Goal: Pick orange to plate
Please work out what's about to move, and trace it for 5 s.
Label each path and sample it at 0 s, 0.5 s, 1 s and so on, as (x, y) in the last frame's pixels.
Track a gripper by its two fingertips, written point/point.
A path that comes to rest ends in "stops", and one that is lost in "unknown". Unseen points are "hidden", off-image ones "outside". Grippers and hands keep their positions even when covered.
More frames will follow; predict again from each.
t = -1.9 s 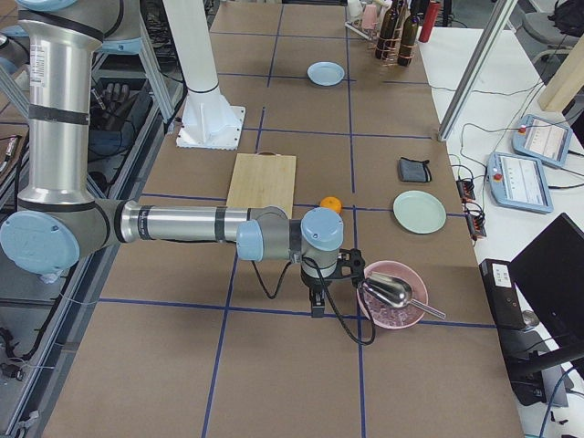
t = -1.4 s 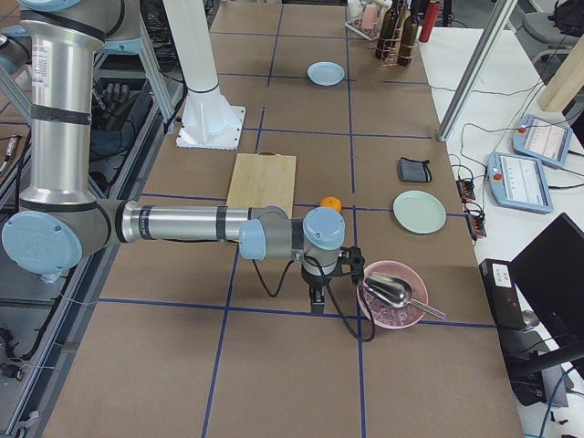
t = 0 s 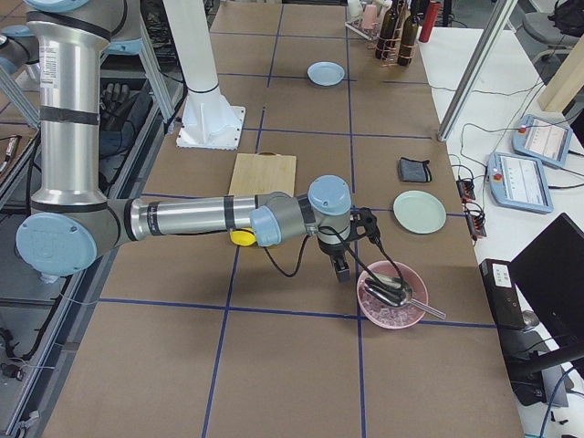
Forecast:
light blue plate: (326, 73) (326, 73) (326, 73) (325, 74) (324, 76) (324, 76) (323, 76) (324, 76) (325, 78) (327, 80) (331, 90)
robot's left gripper: outside (342, 21)/(338, 28) (331, 46)/(329, 54) (327, 58)/(327, 63) (329, 62)/(328, 66) (327, 63)/(327, 67) (327, 65)/(326, 68) (326, 69)/(326, 71) (326, 70)/(326, 71) (326, 70)/(326, 70) (336, 79)/(336, 79)

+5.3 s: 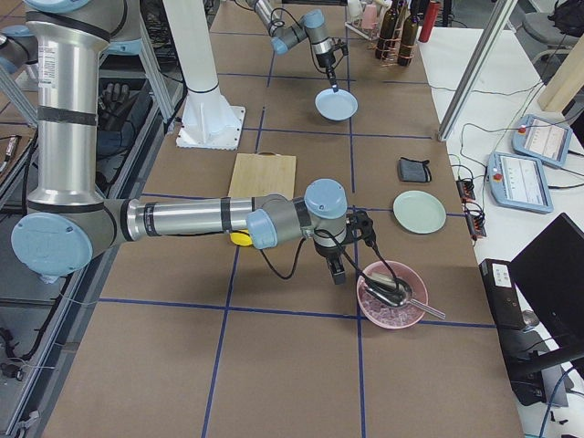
light blue plate: (336, 104) (328, 128) (327, 132) stops
orange fruit: hidden hidden hidden hidden (330, 207) (330, 207) (330, 206) (331, 201) (332, 196) (332, 185) (330, 152)
robot's left gripper: (334, 99)/(334, 100) (328, 116)/(328, 116) (326, 114)/(326, 118) (335, 73)/(331, 82) (340, 20)/(337, 27) outside/(326, 0) outside stops
robot's right gripper: (328, 250)/(338, 279) (329, 250)/(338, 278) (329, 249)/(339, 277) (329, 223)/(342, 248) (329, 190)/(339, 213) (327, 180)/(334, 200) (325, 191)/(332, 209) (327, 197)/(334, 215) (327, 201)/(334, 217) (330, 179)/(335, 194) (331, 136)/(332, 149)

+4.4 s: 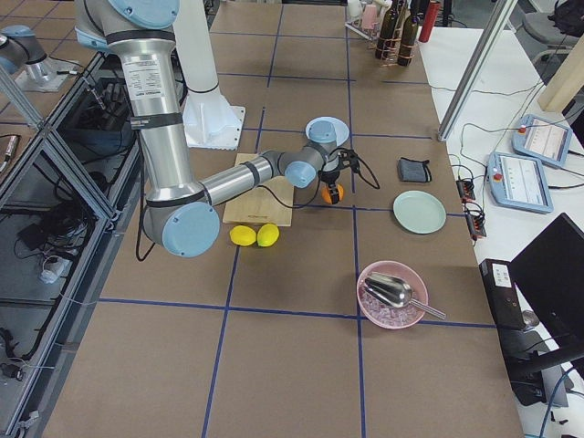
orange fruit: (332, 193) (331, 160) (329, 130) stops
robot's right gripper: (330, 188)/(335, 203) (331, 142)/(332, 156) (329, 127)/(329, 138) (326, 125)/(326, 136) (328, 120)/(328, 133) (348, 121)/(351, 135) (372, 153)/(383, 171) (382, 204)/(394, 227) (339, 275)/(348, 305) (323, 285)/(328, 317) (317, 288)/(321, 320)

